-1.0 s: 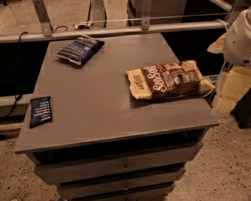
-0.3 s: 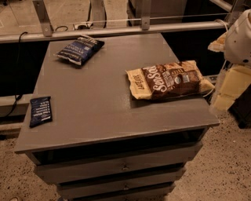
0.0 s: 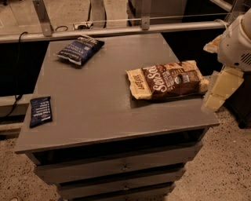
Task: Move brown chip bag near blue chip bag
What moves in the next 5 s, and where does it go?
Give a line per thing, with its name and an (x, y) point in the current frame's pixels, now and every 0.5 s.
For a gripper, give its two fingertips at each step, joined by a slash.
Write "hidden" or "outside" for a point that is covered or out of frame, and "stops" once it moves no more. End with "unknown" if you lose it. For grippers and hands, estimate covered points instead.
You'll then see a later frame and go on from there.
brown chip bag: (168, 80) (168, 80) (168, 80) (168, 80) (168, 80) (168, 80) (168, 79) (169, 76) (169, 73) (167, 65) (165, 56)
robot gripper: (206, 110)/(204, 48) (191, 110)/(193, 58) (182, 104)/(185, 72) (178, 101)/(183, 74) (180, 106)/(190, 57) (178, 105)/(187, 58) (177, 95)/(186, 58) (178, 82)/(184, 59) (179, 68)/(183, 59) (177, 57)/(180, 49) (175, 46)/(177, 38)

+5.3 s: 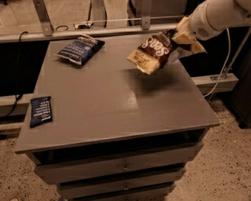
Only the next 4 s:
brown chip bag: (164, 50) (149, 46) (135, 42) (123, 41) (116, 46) (112, 47) (109, 49) (105, 50) (104, 50)
blue chip bag: (80, 50) (80, 50) (79, 50) (78, 50) (74, 50) (73, 50) (70, 49) (66, 49) (65, 49)
robot gripper: (173, 39)/(175, 31) (158, 36)/(160, 29) (143, 32)/(144, 27) (130, 32)/(132, 27) (121, 37)/(124, 32) (117, 40)/(120, 35) (115, 43)/(121, 35) (114, 47)/(122, 35) (130, 48)/(136, 34)

